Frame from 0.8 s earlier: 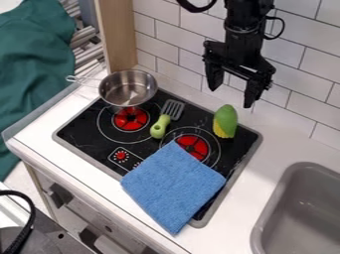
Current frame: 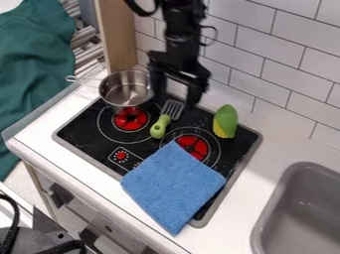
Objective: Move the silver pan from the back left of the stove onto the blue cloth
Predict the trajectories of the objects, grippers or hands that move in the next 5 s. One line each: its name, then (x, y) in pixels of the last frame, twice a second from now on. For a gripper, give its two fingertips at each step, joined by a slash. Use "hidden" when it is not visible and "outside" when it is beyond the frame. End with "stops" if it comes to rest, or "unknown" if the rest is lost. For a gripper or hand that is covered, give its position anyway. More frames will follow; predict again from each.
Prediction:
silver pan: (126, 91) (126, 91) (126, 91) (128, 90) (129, 89) (130, 84) (140, 67) (185, 100) (184, 157) (180, 160) (175, 162)
black robot gripper: (157, 95)/(189, 110) (148, 98)/(178, 112) (140, 100)/(167, 115) (144, 102)/(163, 112) (149, 104)/(159, 109) (151, 99)/(158, 102) (164, 80)/(171, 83) (211, 121)/(219, 126) (213, 180)/(222, 186) (208, 181)/(217, 187) (202, 183)/(212, 188)

